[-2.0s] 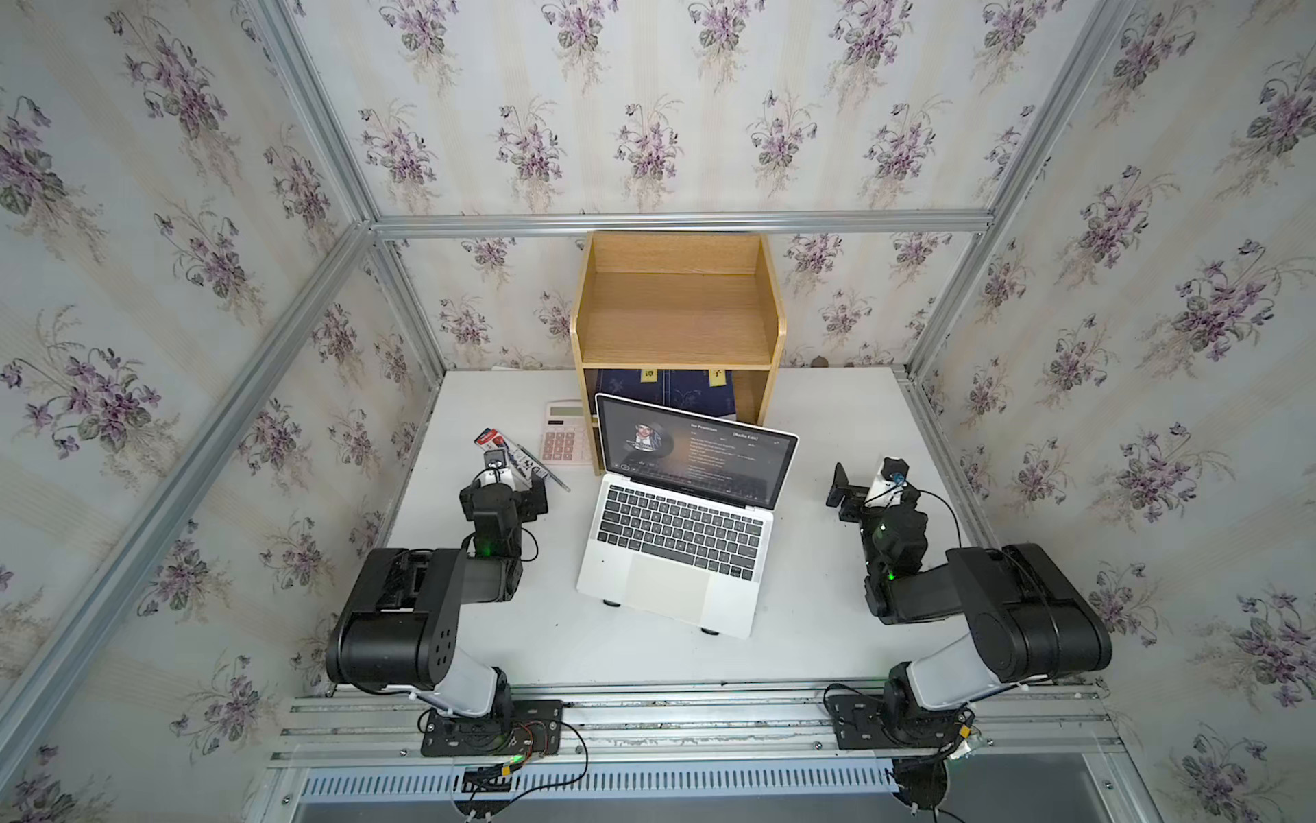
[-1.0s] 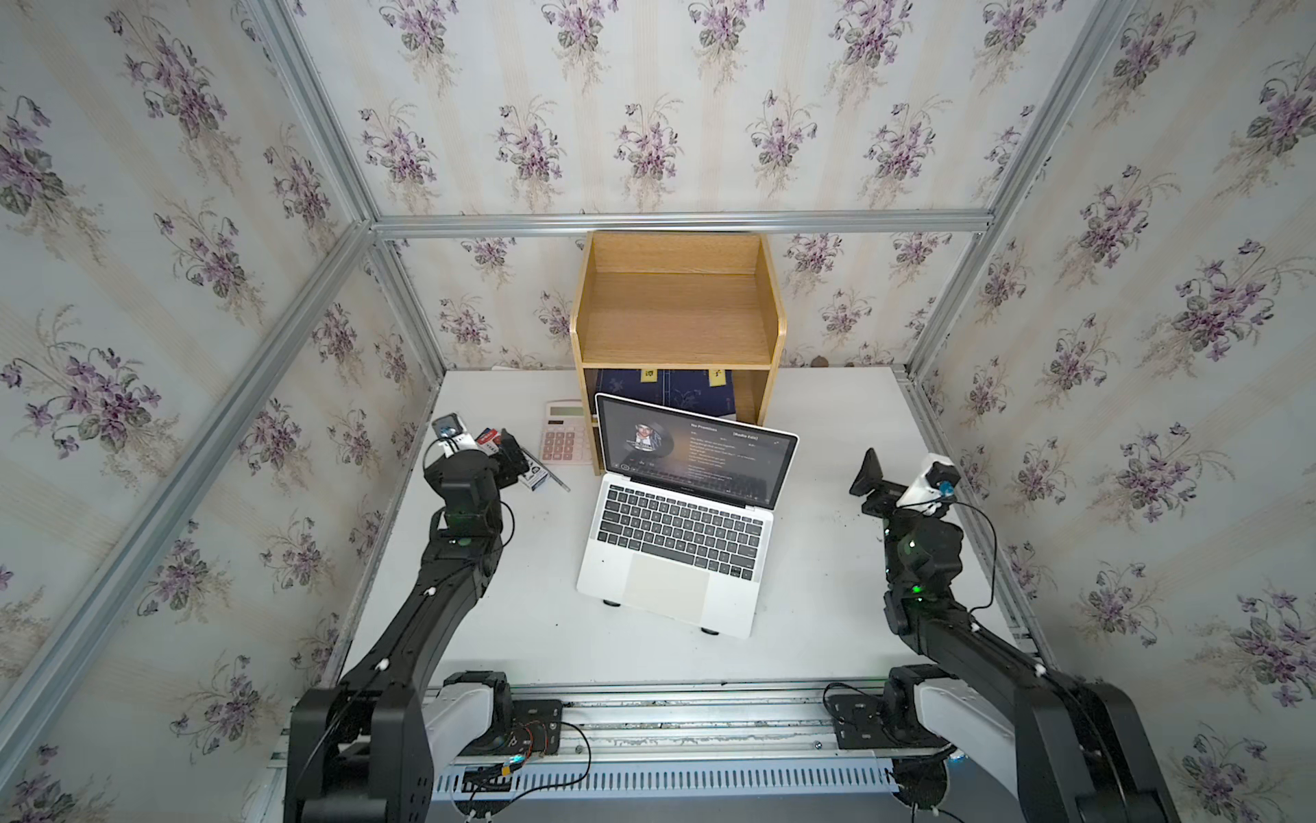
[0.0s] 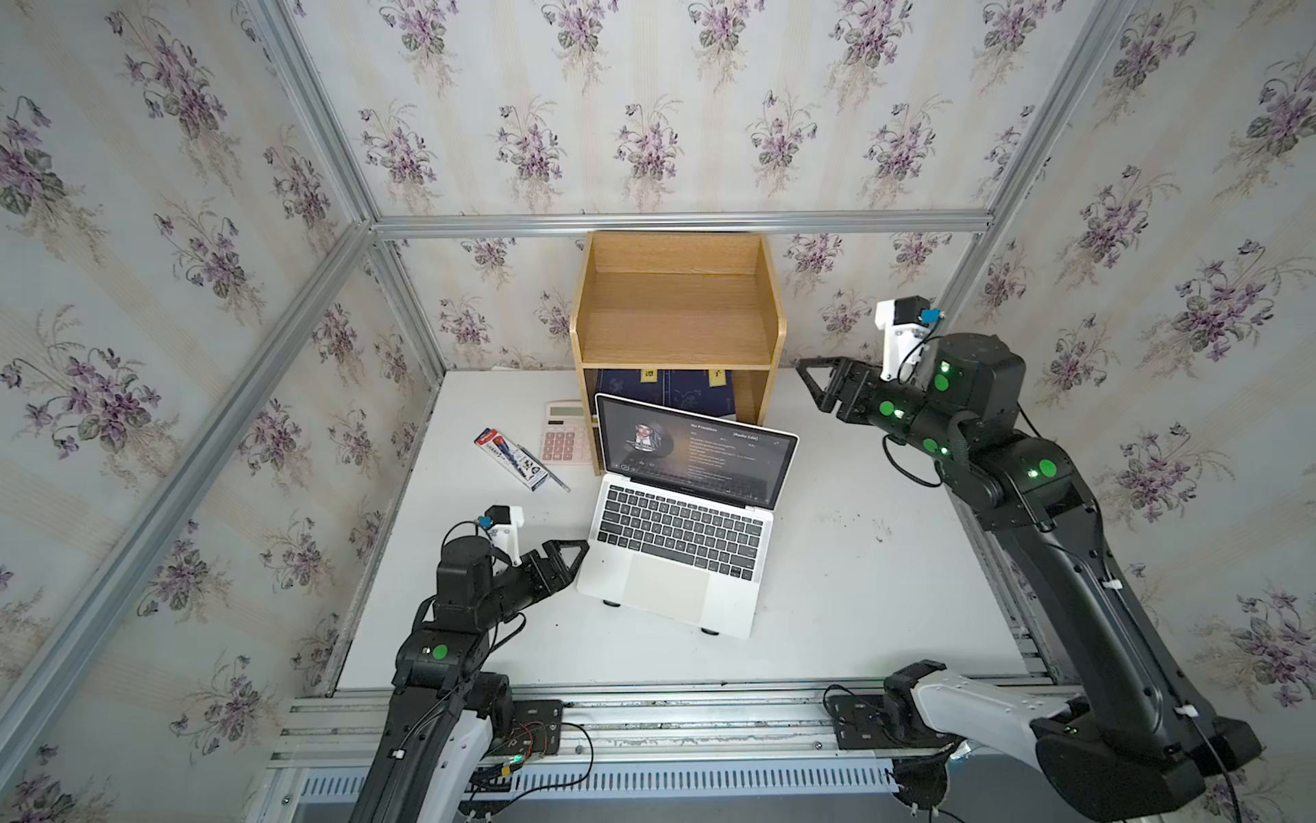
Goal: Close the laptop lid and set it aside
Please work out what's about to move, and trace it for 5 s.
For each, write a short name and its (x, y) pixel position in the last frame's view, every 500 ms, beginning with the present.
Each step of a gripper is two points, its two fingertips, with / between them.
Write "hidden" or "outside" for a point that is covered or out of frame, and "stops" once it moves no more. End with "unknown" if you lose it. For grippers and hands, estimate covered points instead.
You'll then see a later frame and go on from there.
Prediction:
silver laptop: (685, 512) (685, 512) (685, 512) (681, 520) (674, 539) (671, 548) stops
robot's left gripper: (560, 560)/(587, 545) (568, 584)/(601, 572) (566, 591)/(598, 578) (541, 585)/(578, 570) (451, 576)/(491, 541) (454, 548)/(500, 522) (559, 540)/(592, 529) (583, 557)/(613, 544) (575, 552)/(608, 539) (565, 528)/(605, 515) (577, 531)/(610, 517)
robot's right gripper: (800, 364)/(832, 371) (708, 378)/(733, 377) (690, 395)/(714, 391) (679, 420)/(704, 414) (665, 477)/(688, 470) (657, 533)/(678, 525) (649, 559)/(667, 552) (654, 562)/(671, 556) (666, 551)/(688, 541) (753, 530)/(793, 524) (748, 561)/(767, 563)

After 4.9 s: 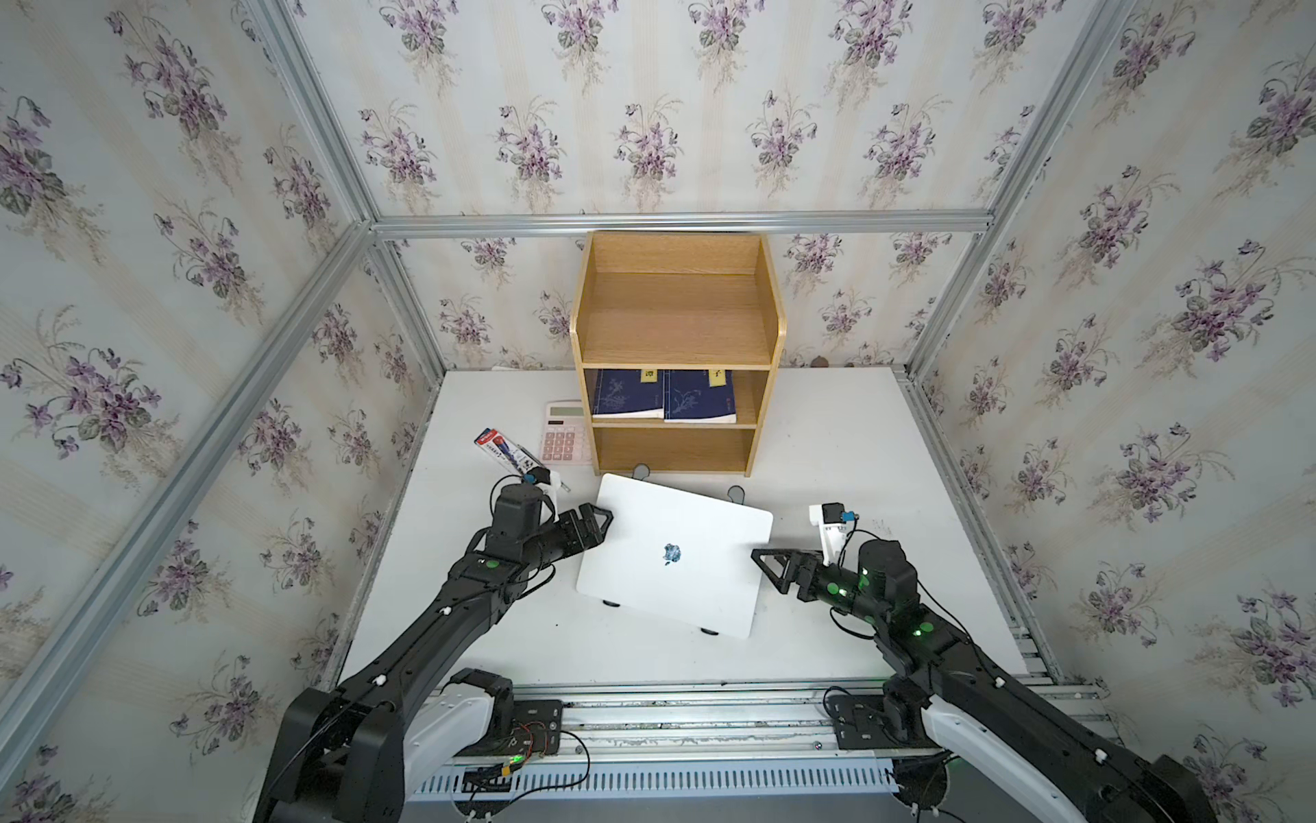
silver laptop: (672, 556) (672, 556) (672, 556) (672, 556) (671, 552) (659, 545) (687, 535) (726, 482) (750, 346) (713, 328) (676, 310)
robot's left gripper: (576, 529)/(611, 516) (584, 538)/(614, 523) (595, 538)/(622, 523) (597, 539)/(623, 524) (588, 533)/(616, 519) (551, 519)/(587, 507) (508, 530)/(548, 521) (521, 520)/(559, 520) stops
robot's right gripper: (753, 555)/(774, 555) (741, 568)/(751, 571) (737, 568)/(742, 572) (731, 573)/(734, 578) (729, 565)/(730, 566) (717, 557)/(717, 557) (749, 553)/(751, 554) (800, 512)/(799, 513) (800, 409)/(797, 412) (731, 346)/(729, 352) (676, 347)/(675, 354)

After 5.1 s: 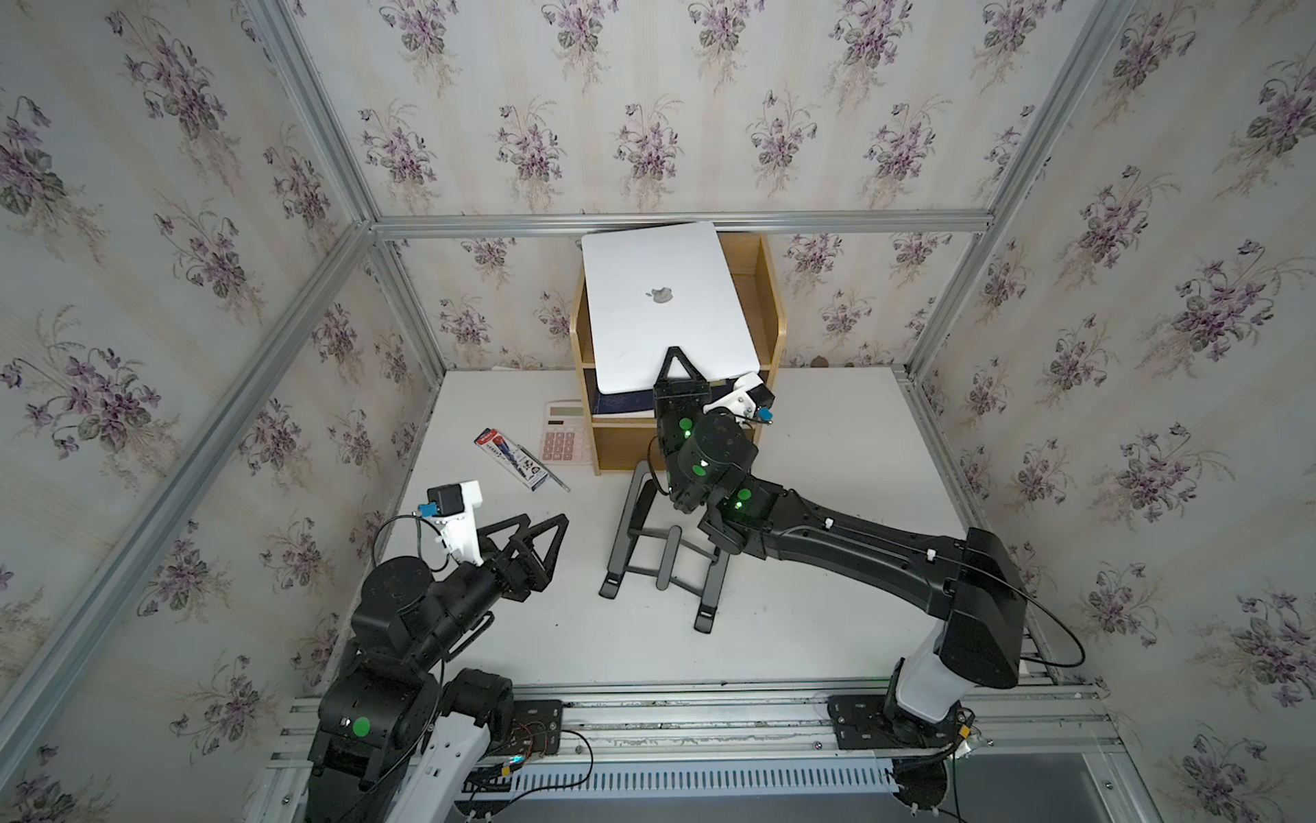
robot's left gripper: (529, 516)/(565, 517) (529, 514)/(566, 517) (525, 512)/(563, 515) (523, 514)/(562, 515) (519, 514)/(559, 514) (514, 514)/(556, 511) (514, 495)/(561, 487) (497, 501)/(552, 488) (471, 504)/(525, 493) (469, 488)/(521, 478) (482, 482)/(533, 475)
robot's right gripper: (674, 348)/(673, 355) (672, 350)/(672, 358) (664, 361)/(664, 369) (654, 349)/(652, 376) (625, 333)/(627, 373) (626, 349)/(635, 393) (709, 418)/(732, 447) (811, 483)/(874, 490) (860, 476)/(920, 493) (855, 476)/(910, 491) (848, 465)/(901, 475)

